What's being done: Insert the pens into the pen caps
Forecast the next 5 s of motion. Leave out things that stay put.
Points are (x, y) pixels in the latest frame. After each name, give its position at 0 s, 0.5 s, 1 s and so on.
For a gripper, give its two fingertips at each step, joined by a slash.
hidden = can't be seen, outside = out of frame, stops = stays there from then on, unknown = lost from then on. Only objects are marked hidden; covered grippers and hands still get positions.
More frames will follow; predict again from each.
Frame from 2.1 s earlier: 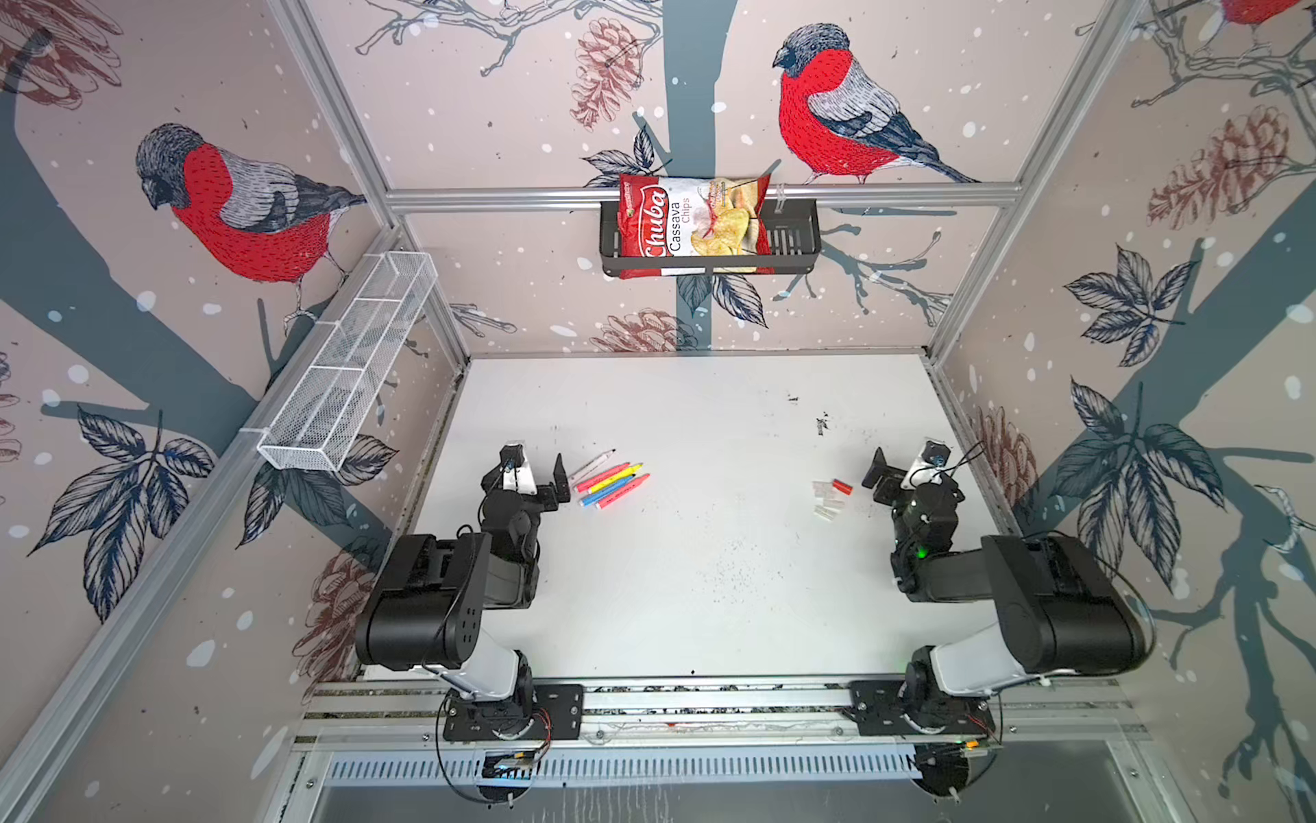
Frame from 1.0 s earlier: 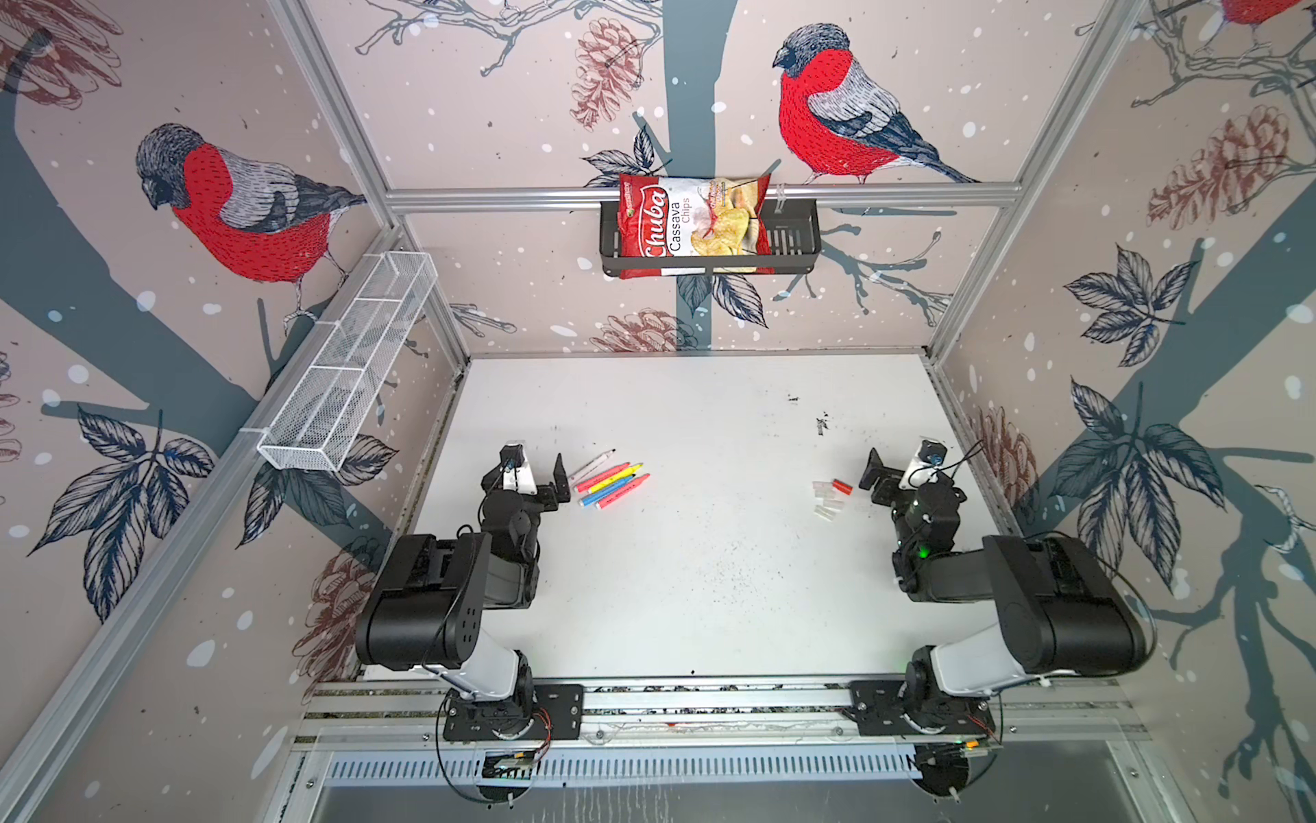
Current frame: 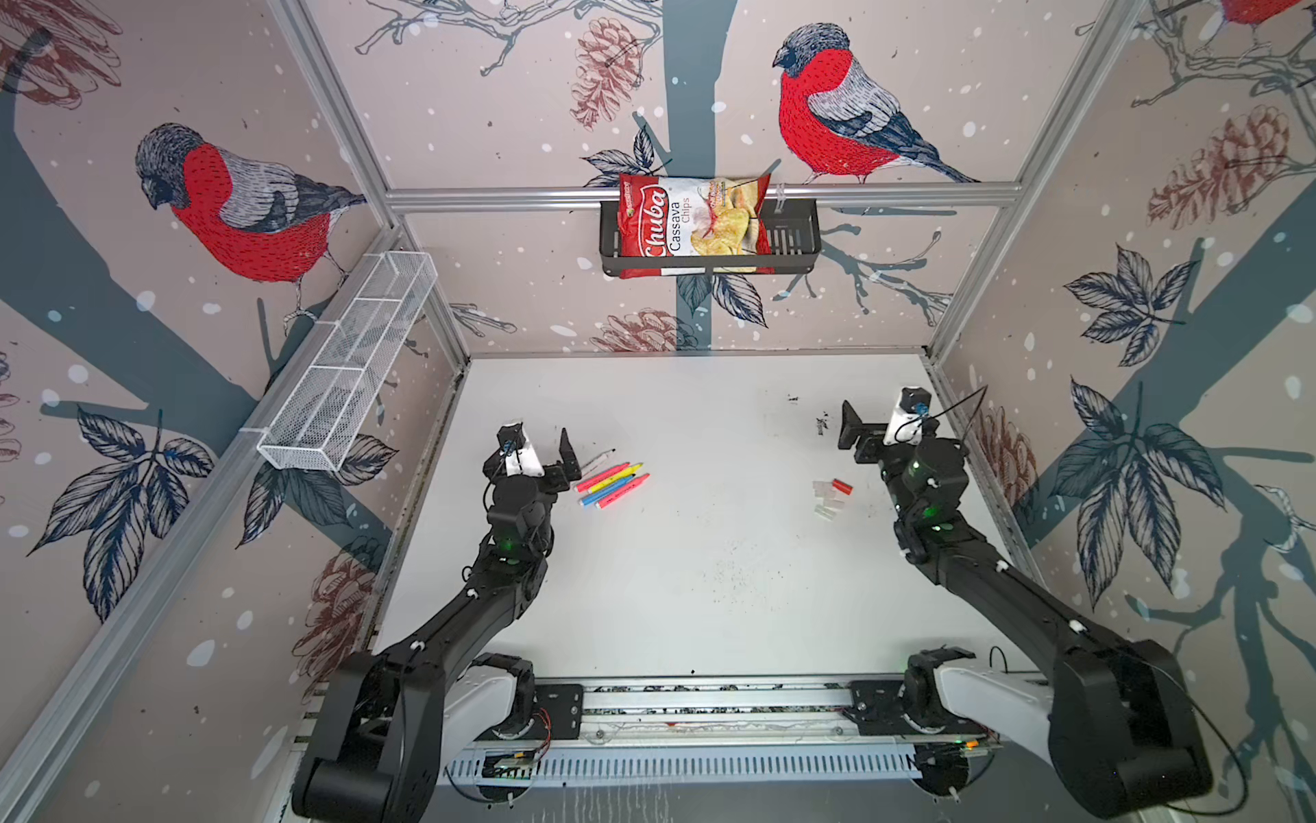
pink highlighter pen: (623, 490) (623, 490) (623, 490) (623, 490) (623, 490) (623, 490) (623, 490) (623, 490) (636, 492) (647, 496) (666, 495)
robot's left gripper: (512, 440)/(565, 432) (580, 423)/(630, 424) (585, 457)/(629, 453) (608, 486)/(640, 482) (609, 489)/(641, 485) (609, 491)/(639, 489) (607, 489)/(636, 487) (613, 492)/(641, 491) (623, 498)/(647, 500) (639, 500)/(648, 502) (659, 508)/(665, 510)
robot's right gripper: (847, 404)/(903, 404) (867, 414)/(902, 439) (842, 424)/(875, 443) (827, 440)/(863, 457) stops

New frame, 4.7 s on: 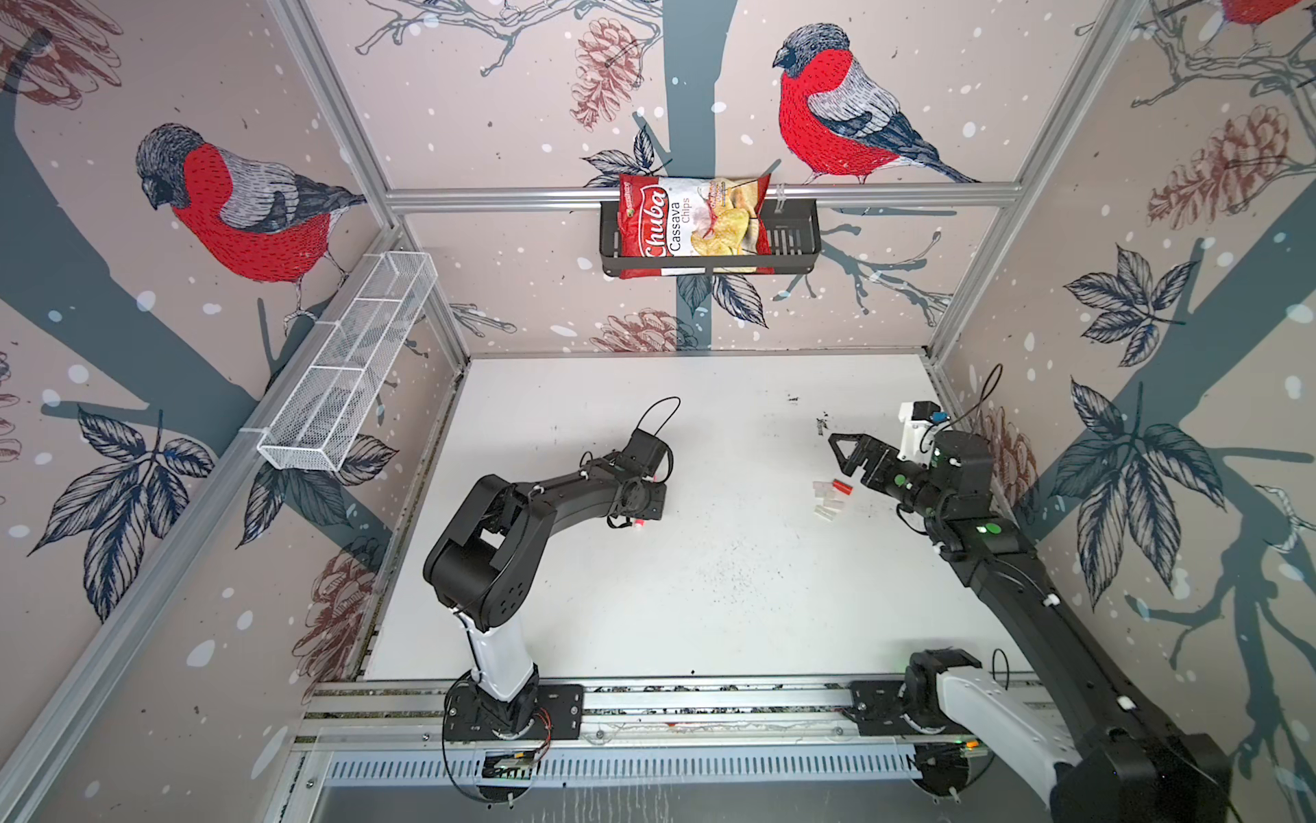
pink highlighter pen: (650, 498) (681, 492) (697, 492) (709, 492) (717, 495) (719, 496) (720, 496) (721, 495) (722, 493) (722, 493) (708, 494)
robot's left gripper: (644, 504)/(650, 505) (677, 501)/(683, 503) (696, 491)/(702, 493) (706, 496)/(712, 499) (711, 500)/(718, 502) (716, 500)/(721, 502) (716, 499)/(722, 502) (713, 501)/(727, 507) (718, 503)/(728, 508) (721, 508)/(727, 511) (708, 509)/(715, 512)
robot's right gripper: (832, 437)/(868, 453) (806, 453)/(837, 467) (749, 475)/(772, 481) (722, 479)/(739, 482) (708, 483)/(720, 484) (706, 483)/(715, 485) (708, 483)/(713, 484) (709, 481)/(714, 481) (710, 480)/(715, 480) (711, 482)/(715, 483) (715, 470)/(737, 471)

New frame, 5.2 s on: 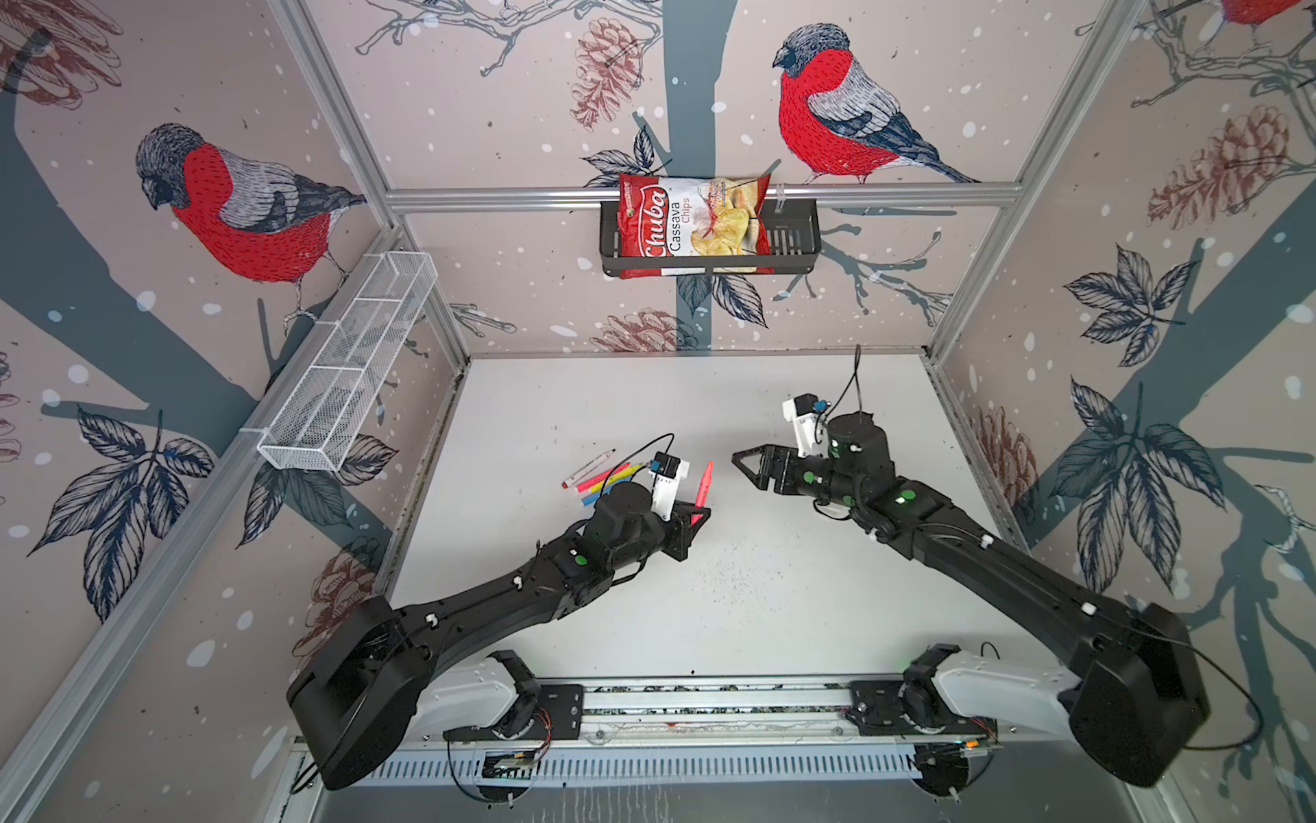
pink highlighter pen: (701, 494) (685, 496) (681, 495) (677, 494) (674, 494) (674, 494) (673, 493) (671, 492) stops
robot's left gripper: (703, 510)/(710, 513) (688, 511)/(694, 514) (685, 509)/(691, 512) (682, 509)/(689, 511) (678, 509)/(684, 511) (677, 508)/(684, 511) (676, 507)/(683, 509) (674, 506)/(681, 508) stops
robot's right gripper: (734, 457)/(760, 460) (808, 459)/(848, 478) (812, 492)/(852, 512) (804, 502)/(842, 519) (799, 504)/(838, 520) (796, 502)/(833, 517) (770, 508)/(807, 519) (770, 490)/(807, 502) (772, 493)/(809, 505) (761, 487)/(798, 497) (743, 496)/(780, 502)

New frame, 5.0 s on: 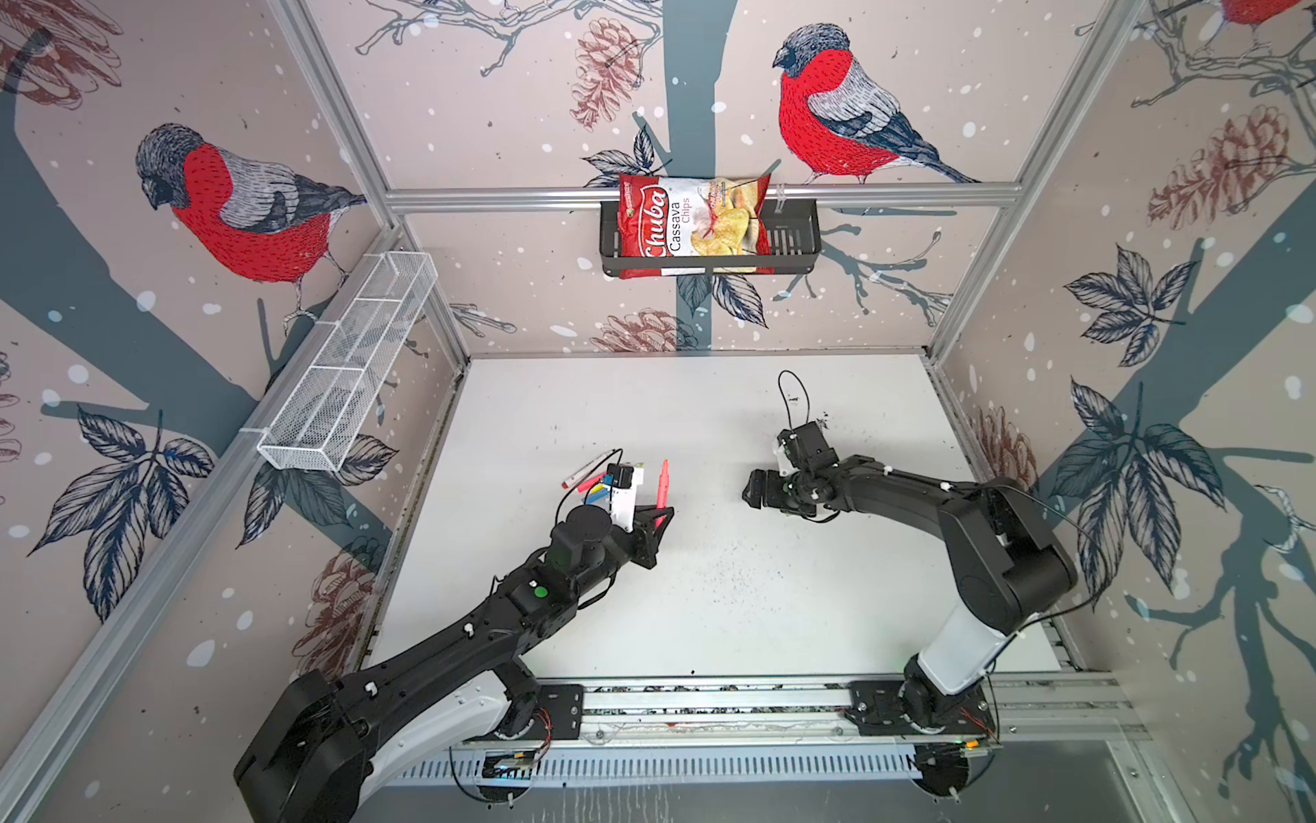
clear pen cap: hidden hidden hidden (794, 512) hidden hidden hidden hidden hidden hidden (841, 531)
robot's right gripper: (743, 496)/(780, 502) (747, 504)/(784, 510) (750, 500)/(788, 506) (764, 492)/(804, 498) (776, 501)/(806, 506) (781, 506)/(803, 509) (786, 506)/(797, 508) (785, 505)/(793, 507) (794, 498)/(802, 500) (830, 521)/(838, 523) (835, 525)/(851, 529)

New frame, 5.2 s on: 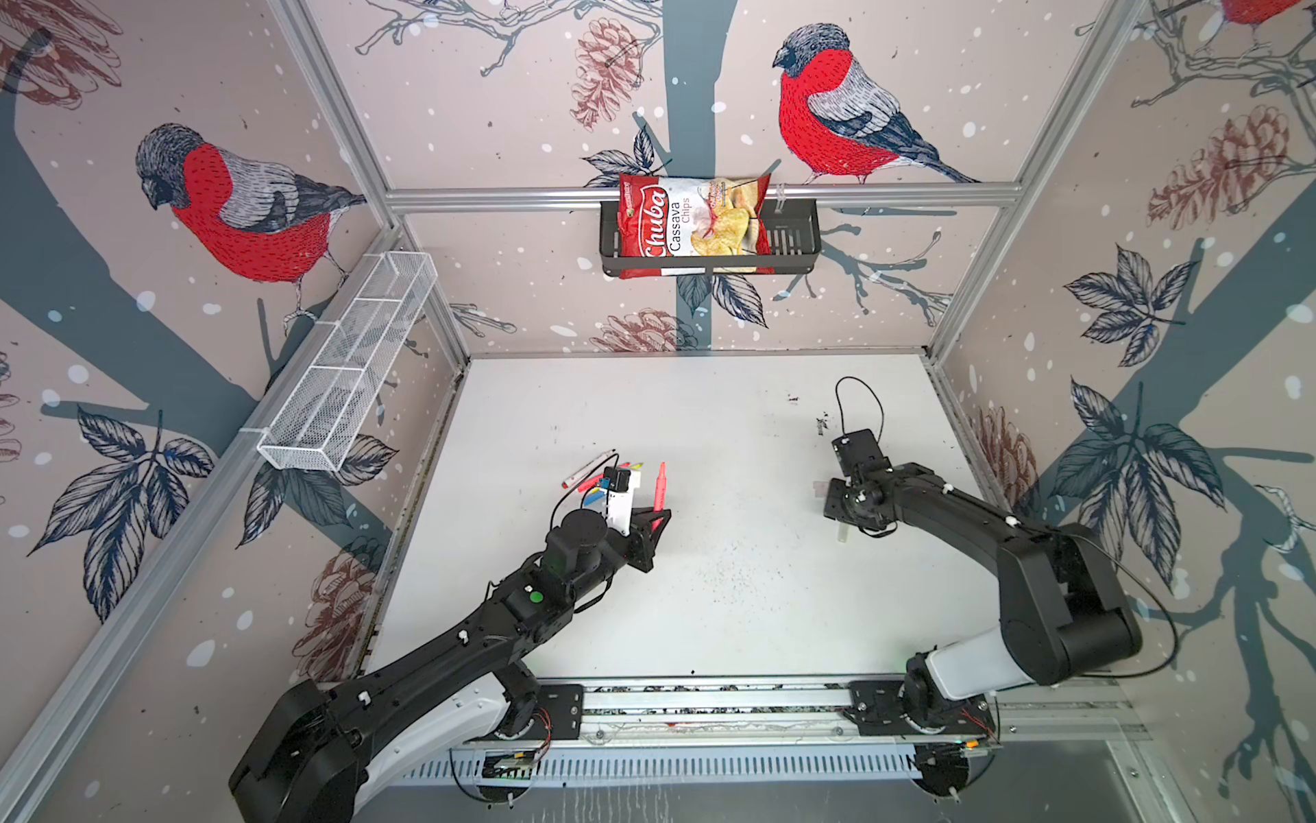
clear pen cap: (820, 488) (820, 488) (820, 488) (820, 488) hidden hidden hidden (765, 480) (765, 481) hidden hidden
robot's right gripper: (831, 507)/(857, 514) (813, 465)/(842, 472) (805, 471)/(833, 477) (807, 482)/(835, 488) (790, 480)/(816, 485) (762, 482)/(786, 484) (739, 469)/(763, 471) (757, 470)/(779, 471) (744, 474)/(767, 473) (726, 490)/(748, 487) (701, 493)/(725, 488)

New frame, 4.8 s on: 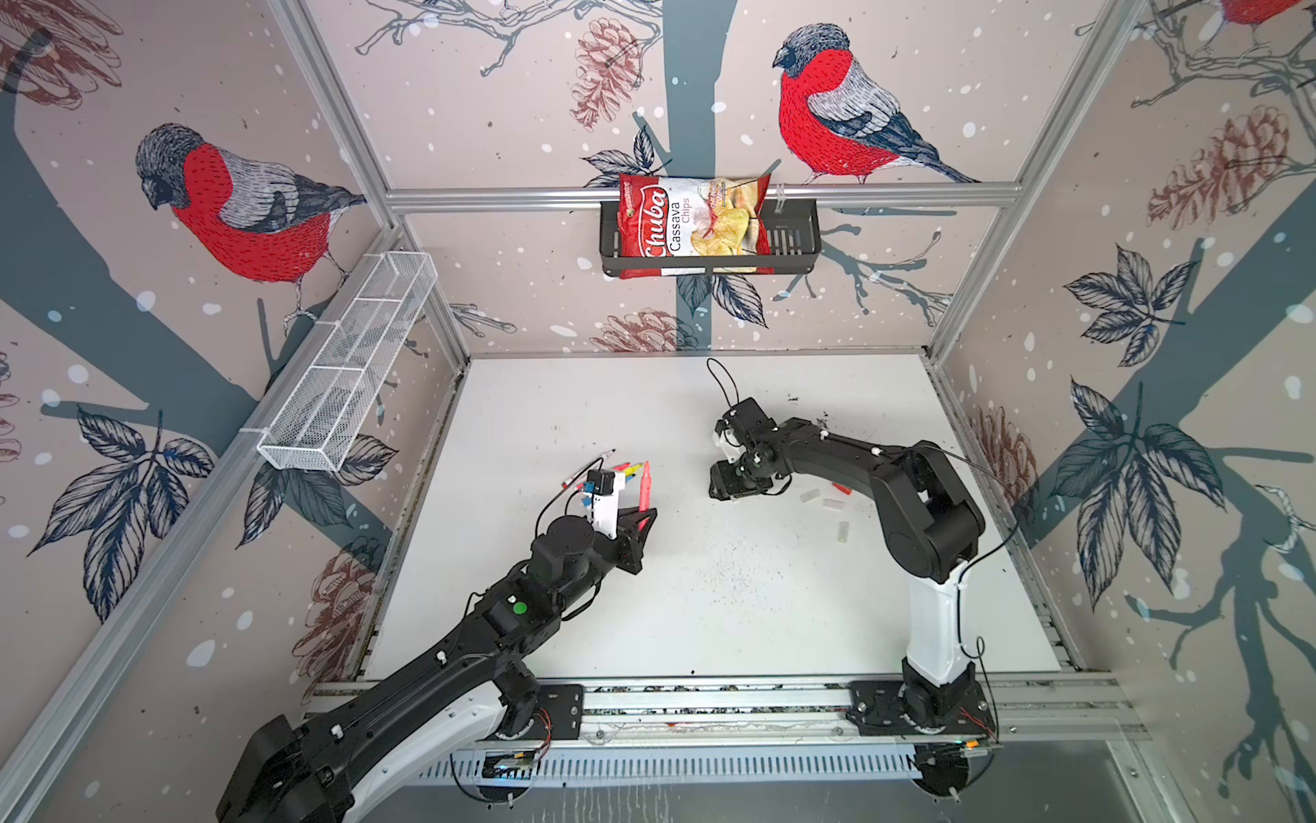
robot's right gripper: (710, 495)/(733, 490) (691, 498)/(714, 491) (685, 518)/(708, 509) (687, 519)/(712, 509) (707, 499)/(729, 498) (708, 502)/(732, 505) (709, 500)/(728, 501) (701, 501)/(718, 501) stops

